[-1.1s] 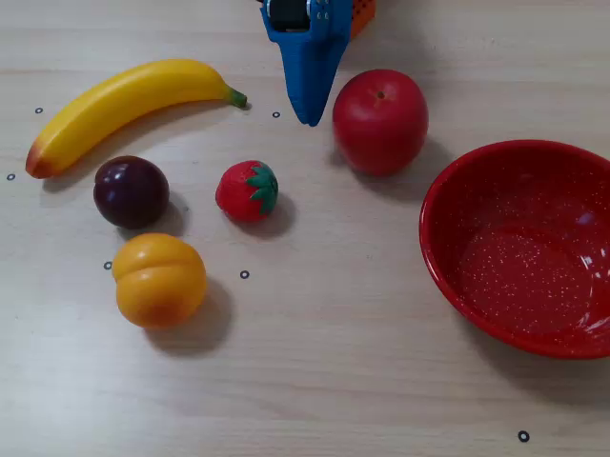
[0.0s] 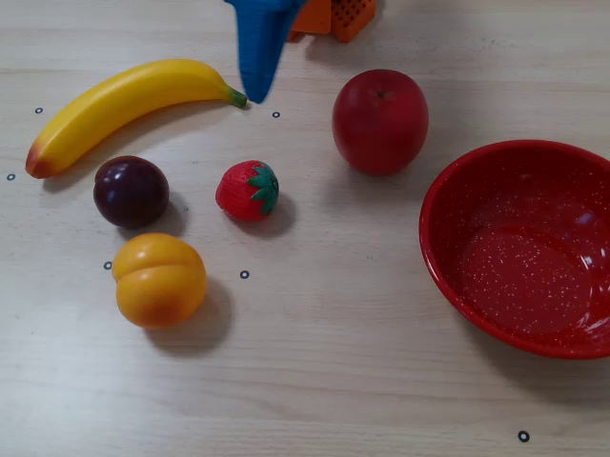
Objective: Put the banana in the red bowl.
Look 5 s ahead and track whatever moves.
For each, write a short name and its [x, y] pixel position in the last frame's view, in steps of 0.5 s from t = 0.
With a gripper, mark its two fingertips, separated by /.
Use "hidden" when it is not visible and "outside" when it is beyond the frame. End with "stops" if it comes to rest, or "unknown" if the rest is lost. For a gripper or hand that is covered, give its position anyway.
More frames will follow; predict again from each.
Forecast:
yellow banana: [128, 106] [128, 106] [128, 106] [128, 106] [124, 104] [115, 99] [123, 68] [125, 49] [212, 57] [381, 90] [510, 152]
blue robot gripper: [254, 100]/[259, 102] [178, 81]/[185, 80] [132, 63]/[136, 8] [131, 85]/[124, 26] [137, 108]/[125, 54] [130, 122]/[120, 75] [139, 96]/[128, 52] [144, 82]/[135, 35] [233, 96]/[231, 45] [401, 130]/[392, 76] [526, 190]/[491, 137]

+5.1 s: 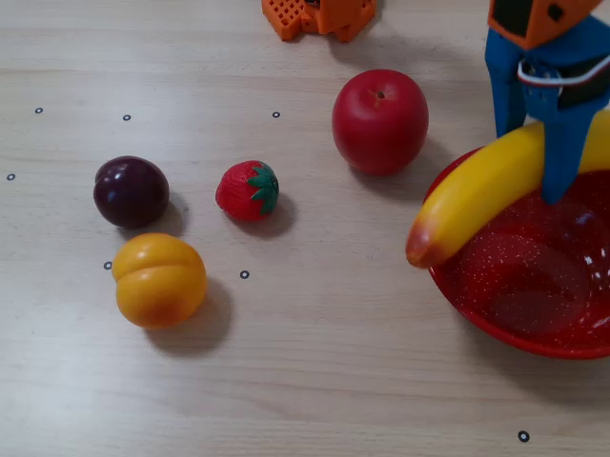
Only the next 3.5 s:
yellow banana: [536, 165] [543, 179] [545, 201] [546, 223] [548, 246] [547, 245] [553, 236] [553, 235]
blue robot gripper: [551, 202]/[511, 149] [562, 211]/[515, 162] [485, 148]/[454, 114] [407, 84]/[393, 66] [329, 20]/[333, 18] [319, 94]/[325, 95] [317, 123]/[325, 125] [317, 123]/[325, 125]

